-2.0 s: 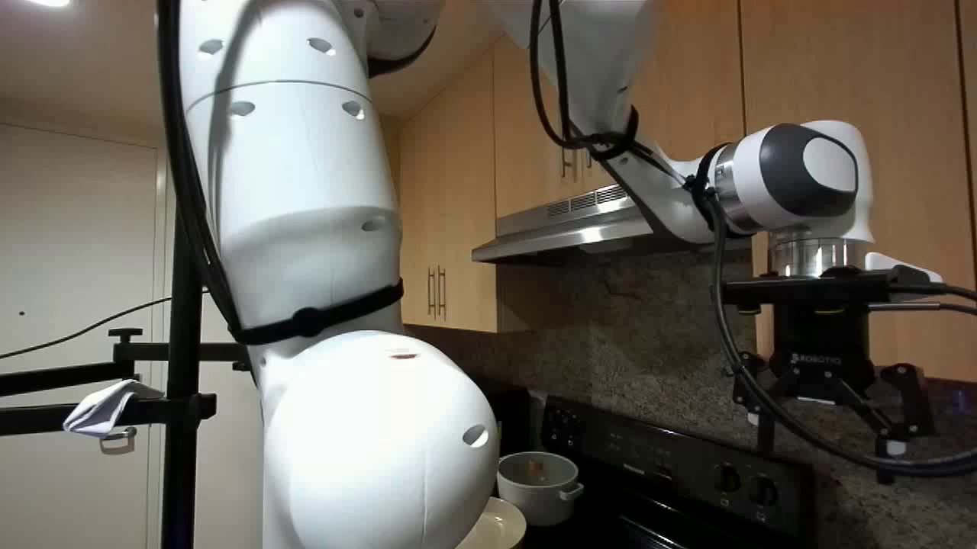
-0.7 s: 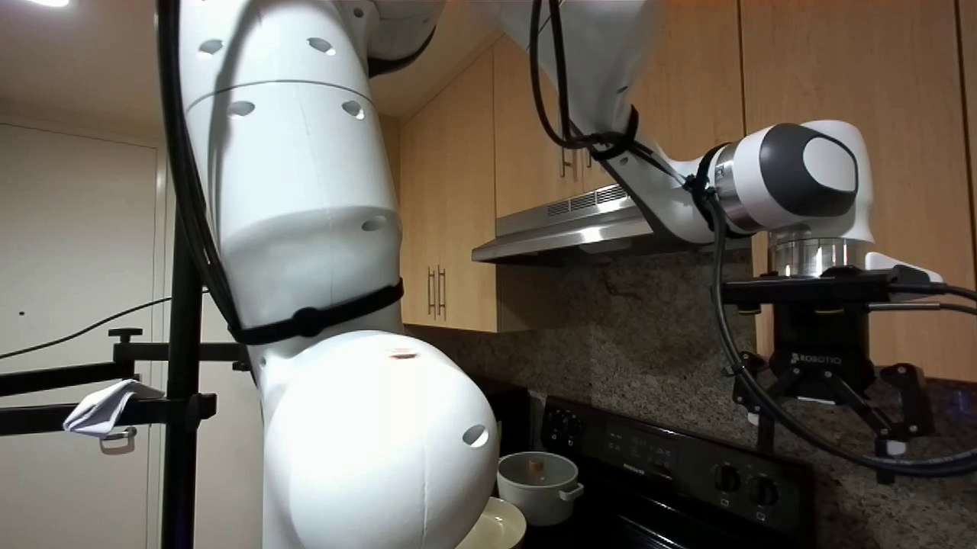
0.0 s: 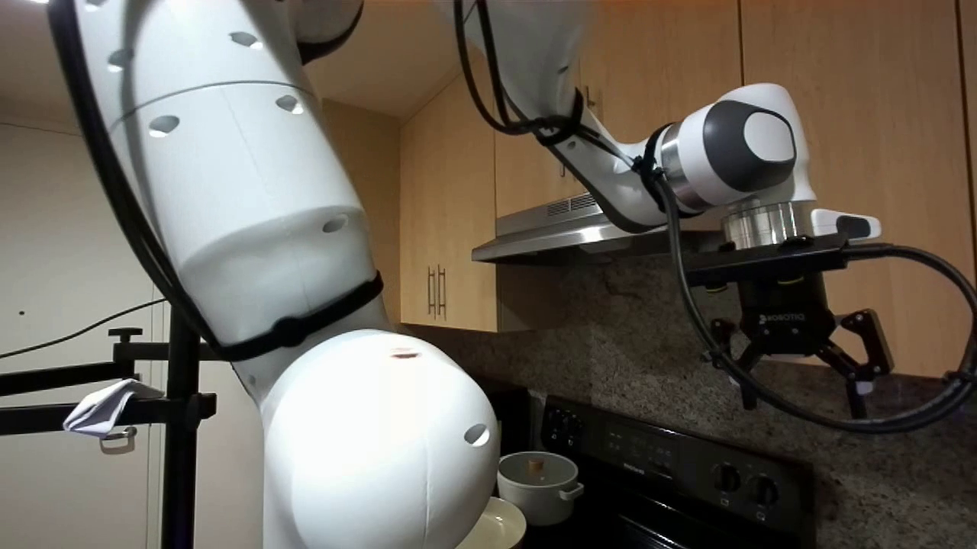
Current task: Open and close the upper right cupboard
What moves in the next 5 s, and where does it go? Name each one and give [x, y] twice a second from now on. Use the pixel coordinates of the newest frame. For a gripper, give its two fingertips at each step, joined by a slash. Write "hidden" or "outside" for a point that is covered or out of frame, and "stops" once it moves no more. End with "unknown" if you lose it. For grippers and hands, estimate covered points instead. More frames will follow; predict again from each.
gripper: [857, 420]/[757, 410] [831, 327]/[745, 337] [793, 261]/[727, 271] [773, 269]/[712, 272] [770, 283]/[712, 287] [776, 281]/[721, 288] [790, 280]/[736, 287] [812, 274]/[756, 284] [830, 278]/[774, 287] [843, 290]/[786, 297] [845, 295]/[790, 299]

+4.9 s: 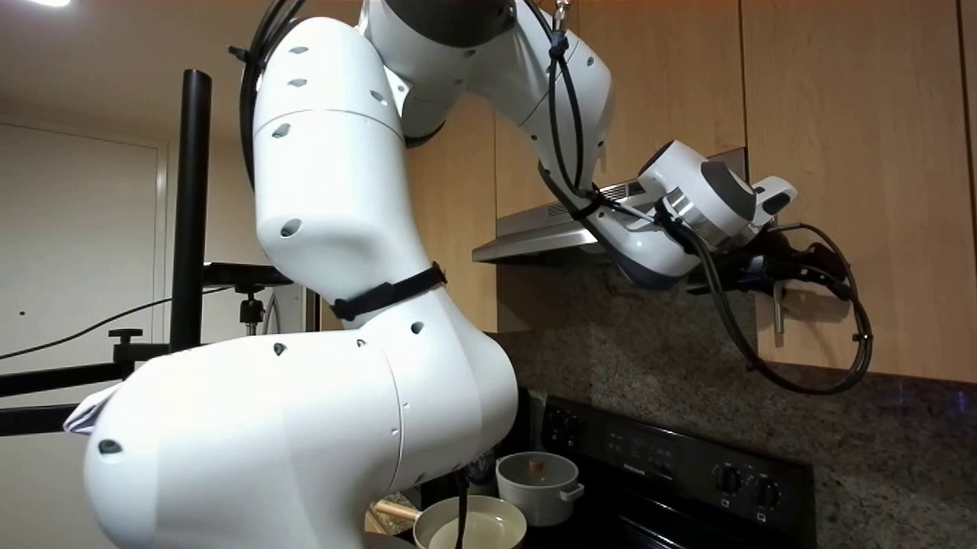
gripper: [845, 294]/[789, 299] [843, 294]/[787, 295] [836, 292]/[780, 292] [830, 293]/[774, 291] [910, 300]/[841, 299] [883, 303]/[818, 304] [819, 285]/[765, 294] [811, 250]/[760, 270] [837, 265]/[785, 284] [848, 276]/[796, 293] [850, 290]/[799, 307]

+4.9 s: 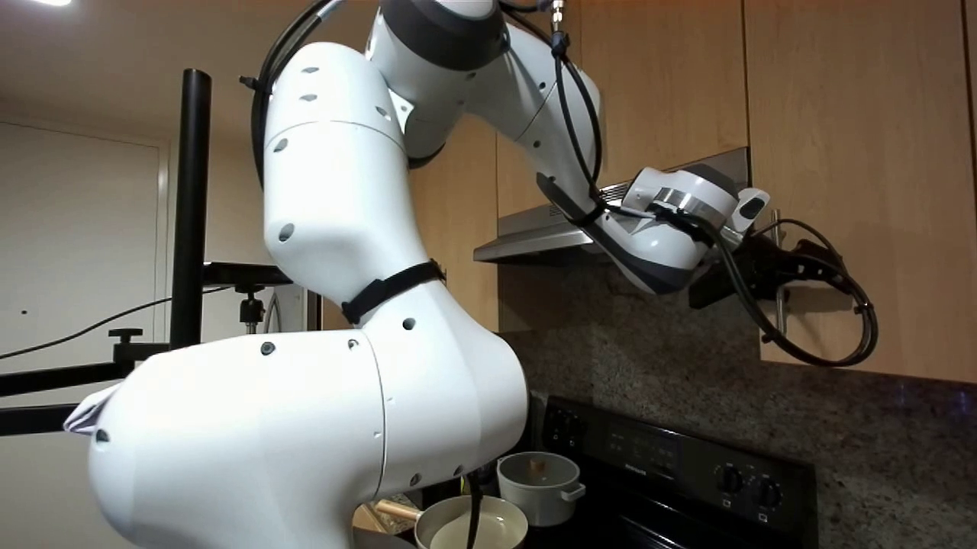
gripper: [850, 288]/[800, 306] [852, 297]/[799, 305] [844, 300]/[791, 301] [839, 301]/[786, 300] [836, 303]/[782, 300] [832, 306]/[778, 300] [836, 304]/[777, 300] [847, 301]/[780, 301] [885, 295]/[804, 303] outside/[891, 332] outside/[945, 341]

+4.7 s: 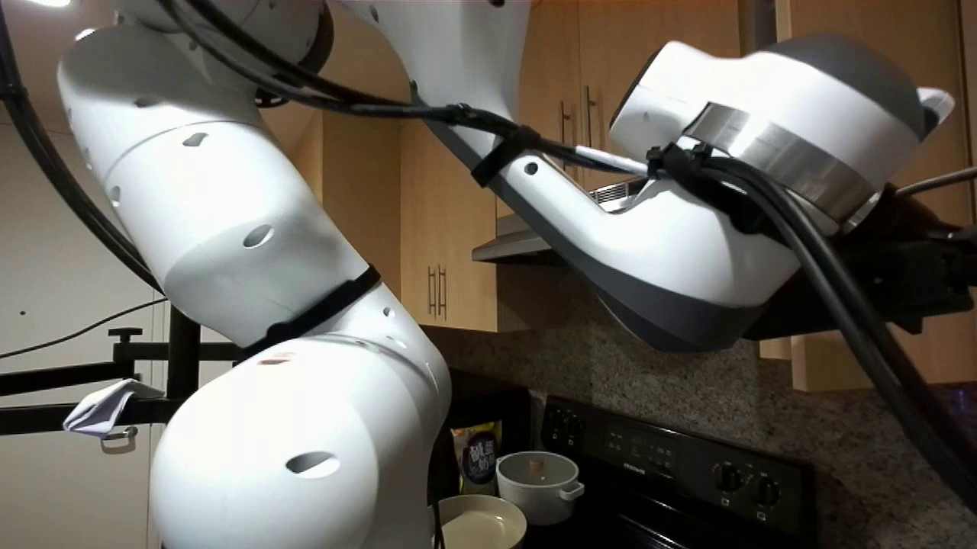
wooden cupboard door with metal handle: [876, 192] [876, 192] [876, 192] [876, 192] [878, 192] [887, 194] [898, 195] [909, 197] [917, 198] [914, 198] [905, 197]
gripper: outside/[920, 328] outside/[913, 358] [864, 354]/[768, 368] [768, 294]/[702, 309] [781, 207]/[721, 236] [864, 194]/[787, 227] [922, 231]/[829, 258] outside/[870, 259] outside/[881, 262] [955, 335]/[839, 341] [823, 474]/[730, 453]

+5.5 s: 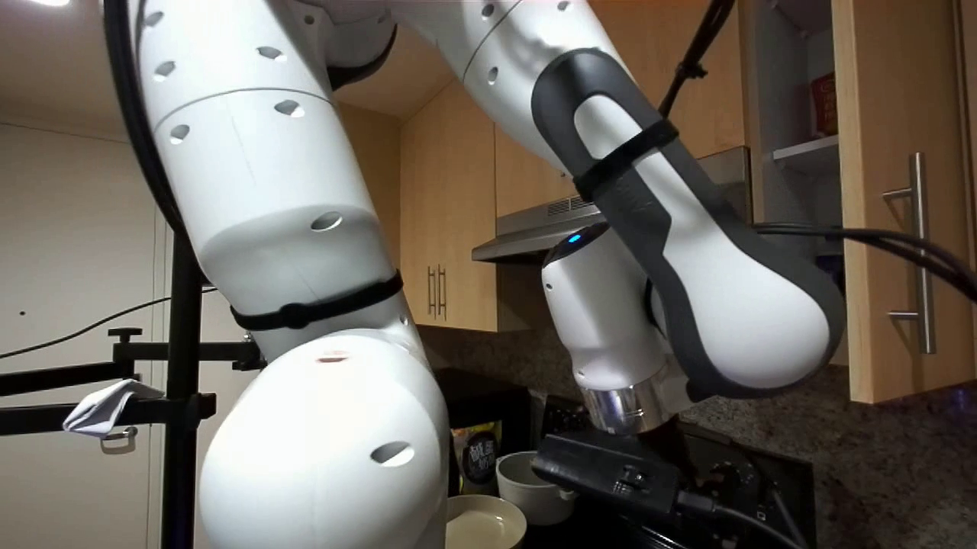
gripper: outside/[645, 527] outside [741, 526]/[659, 512] [745, 411]/[672, 411] [761, 349]/[687, 358] [760, 346]/[688, 355] [764, 339]/[691, 348] [811, 275]/[731, 298] [886, 178]/[789, 215] [924, 115]/[820, 166] [936, 88]/[828, 146]

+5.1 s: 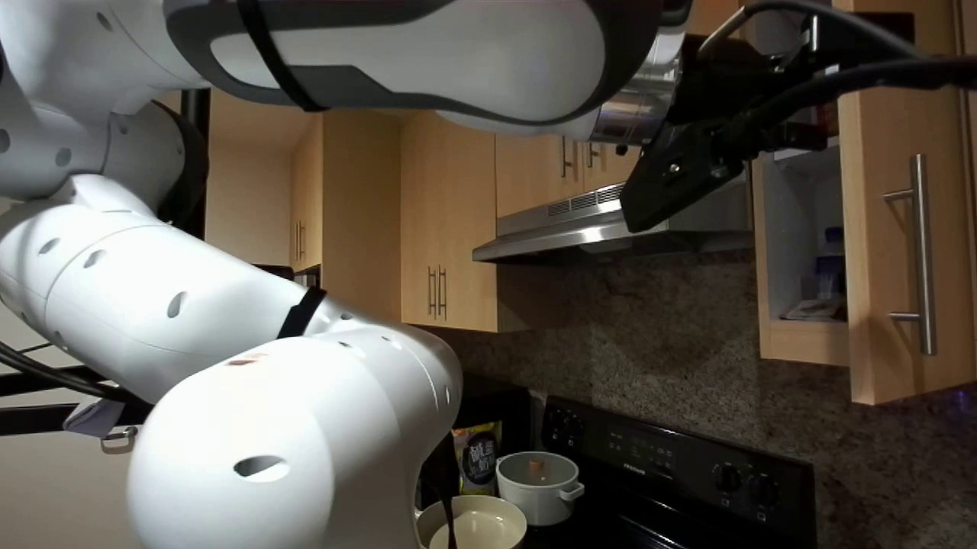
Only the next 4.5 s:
wooden cupboard door with metal handle: [905, 197] [905, 197] [905, 197] [900, 196] [892, 195] [879, 193] [866, 191] [858, 190] stops
gripper: [939, 76]/[830, 137] outside/[865, 100] outside/[946, 70] outside outside/[955, 99] outside/[901, 113] [954, 67]/[864, 123] [900, 88]/[824, 137] [837, 109]/[773, 150] [787, 121]/[729, 156]

